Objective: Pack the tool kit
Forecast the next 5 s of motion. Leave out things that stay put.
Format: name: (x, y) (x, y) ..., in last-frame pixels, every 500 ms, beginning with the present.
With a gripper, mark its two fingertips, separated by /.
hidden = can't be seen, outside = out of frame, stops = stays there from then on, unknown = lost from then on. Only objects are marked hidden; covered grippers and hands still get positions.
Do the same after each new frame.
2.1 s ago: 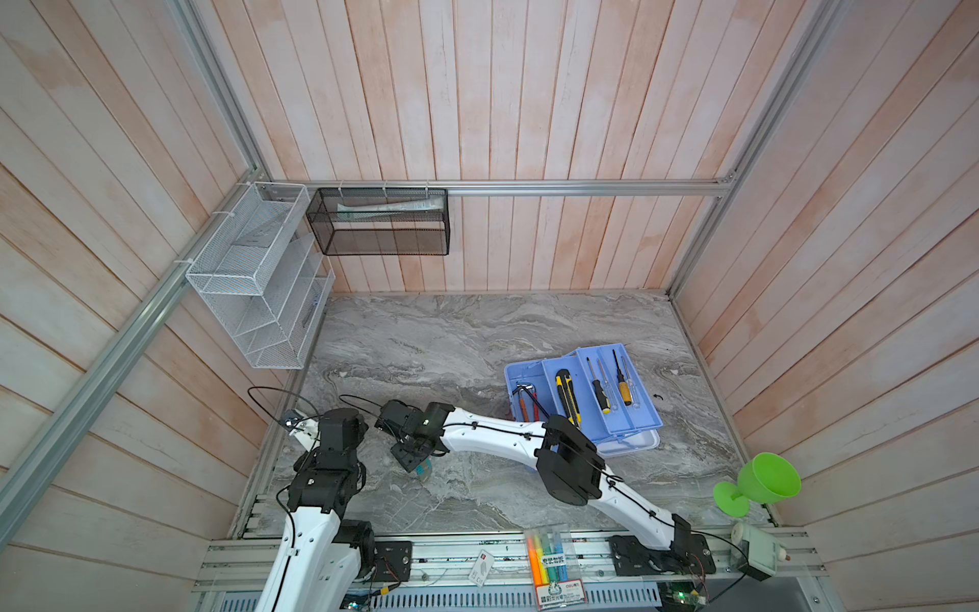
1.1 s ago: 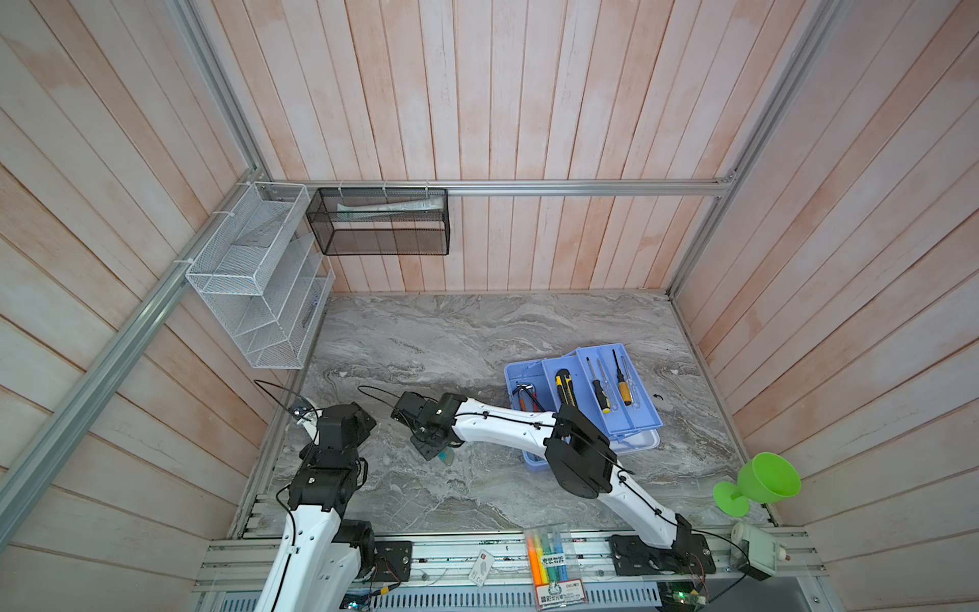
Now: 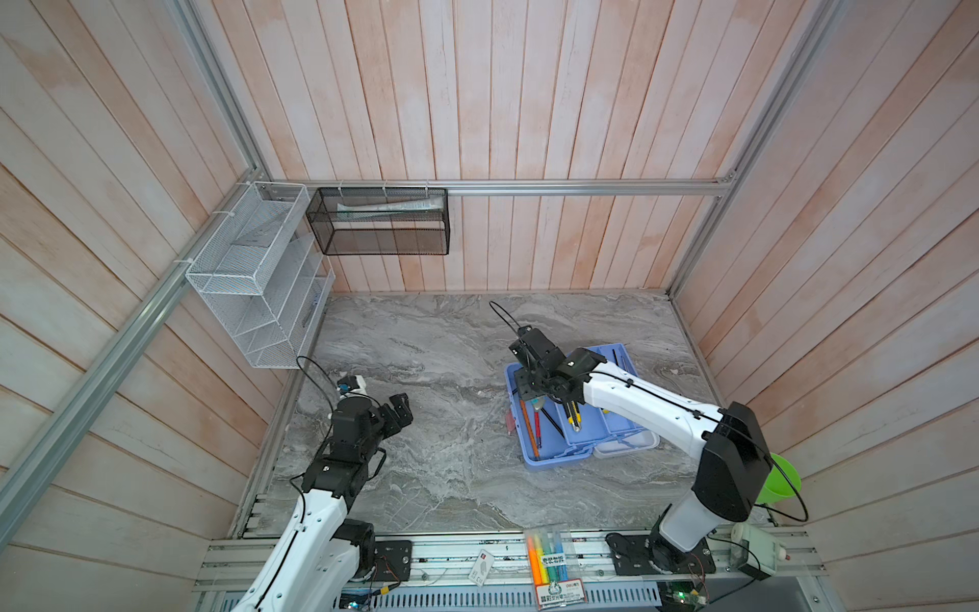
teal utility knife: (534, 393) (563, 402) (580, 405) (583, 399) (583, 398) (580, 399) (564, 403) stops
blue toolbox with white lid: (581, 405) (581, 405) (581, 405) (581, 405) (581, 405) (579, 406) (563, 411) stops
robot's left gripper: (372, 412)/(406, 397) (431, 421)/(465, 416) (462, 420)/(495, 418) (484, 405)/(517, 404) (491, 403)/(526, 403) (484, 407)/(519, 407) (461, 413)/(496, 410) (449, 387)/(486, 385) (448, 401)/(468, 400) (473, 401)/(474, 401) (483, 407)/(484, 407)
robot's right gripper: (525, 379)/(534, 377) (567, 392)/(576, 391) (570, 393)/(586, 390) (575, 370)/(594, 369) (594, 368)/(614, 369) (609, 370)/(628, 372) (613, 372)/(632, 375) (610, 376)/(630, 381) (639, 387)/(643, 389) (622, 403)/(623, 403) (612, 408)/(612, 408)

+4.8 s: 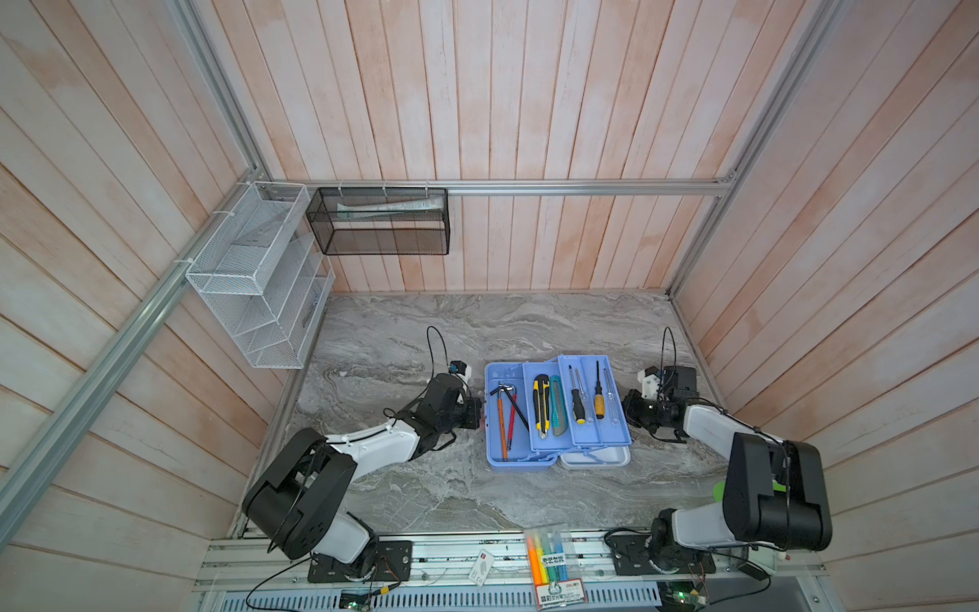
robot's right gripper: (614, 409)/(614, 409) (612, 405)/(612, 406) (609, 395)/(609, 395) (611, 391)/(611, 391) (599, 387)/(599, 388) (581, 375)/(582, 375) (637, 397)/(637, 397) (619, 405)/(619, 405) (611, 399)/(611, 399) (612, 397)/(613, 398) (605, 375)/(605, 375)

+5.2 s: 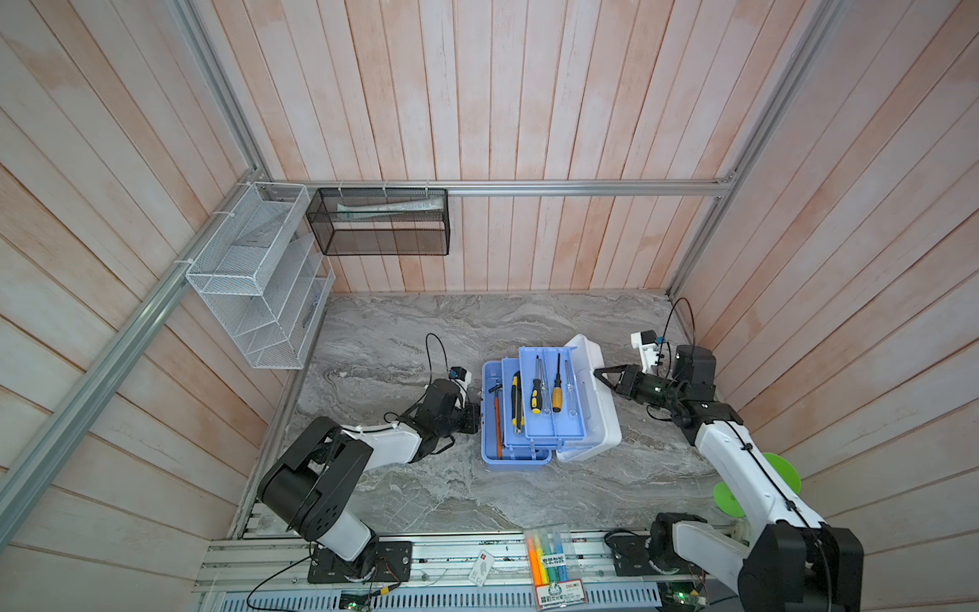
blue toolbox with white lid: (551, 404) (542, 403) (532, 403) (519, 410) (519, 410) (519, 410) (519, 410) (521, 410) (530, 410) stops
robot's left gripper: (481, 410)/(483, 410) (482, 409)/(483, 409) (482, 408)/(484, 408) (481, 409)/(483, 410) (468, 394)/(480, 395) (473, 408)/(483, 409) (469, 416)/(478, 417) (478, 423)/(487, 424) (500, 436)/(508, 438) (465, 422)/(487, 424) (461, 432)/(488, 437)
robot's right gripper: (596, 372)/(596, 372) (566, 369)/(566, 369) (530, 367)/(530, 367) (485, 374)/(486, 374) (514, 346)/(521, 345) (524, 379)/(524, 379) (491, 374)/(491, 374) (531, 361)/(542, 360) (537, 365)/(552, 362) (533, 366)/(549, 361) (525, 361)/(542, 354)

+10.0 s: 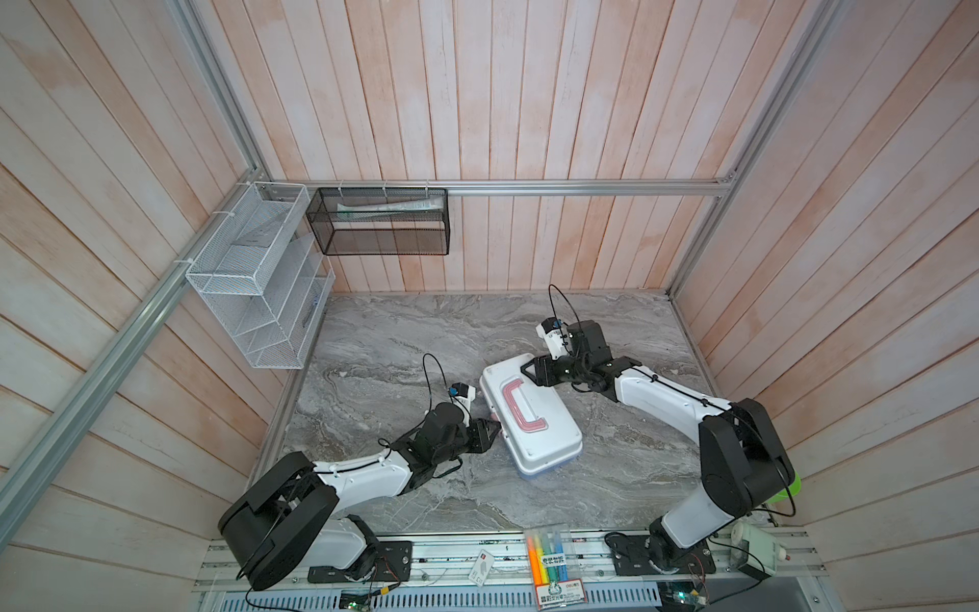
robot's left gripper: (489, 426)/(501, 426) (487, 425)/(498, 424) (489, 423)/(500, 423) (462, 446)/(475, 446) (465, 439)/(490, 444) (474, 444)/(500, 453) (466, 437)/(494, 442) (463, 427)/(491, 428) (474, 421)/(495, 419) (490, 428)/(505, 426) (494, 434)/(506, 432)

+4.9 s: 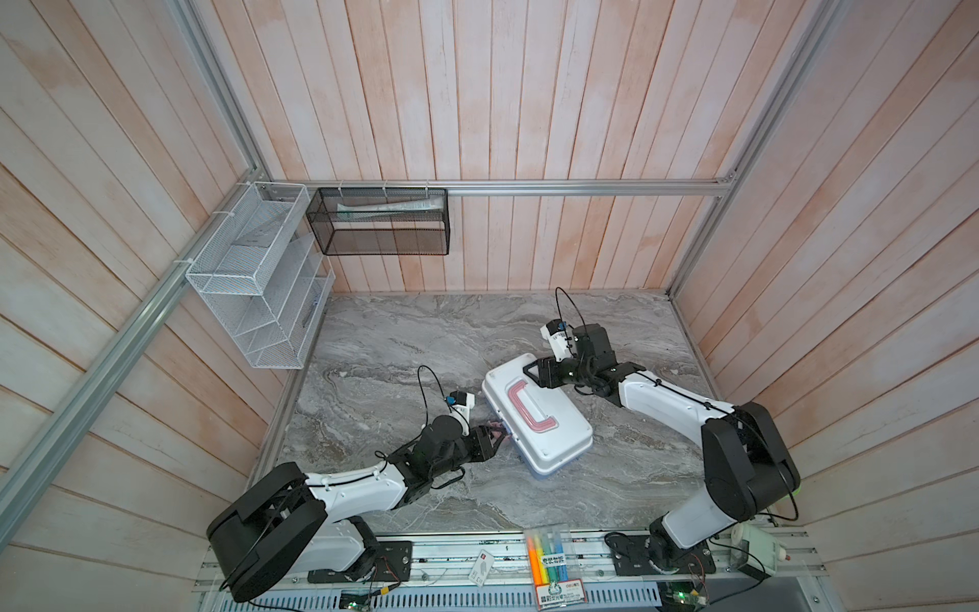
robot's left gripper: (493, 433)/(506, 431) (495, 427)/(505, 427) (482, 433)/(497, 432) (481, 449)/(506, 460) (485, 440)/(512, 450) (468, 439)/(496, 445) (451, 445)/(478, 445) (463, 421)/(487, 420) (481, 425)/(496, 424) stops
robot's right gripper: (524, 371)/(539, 368) (524, 371)/(539, 368) (524, 371)/(539, 368) (525, 372)/(539, 368) (537, 386)/(551, 383) (539, 404)/(551, 401) stops

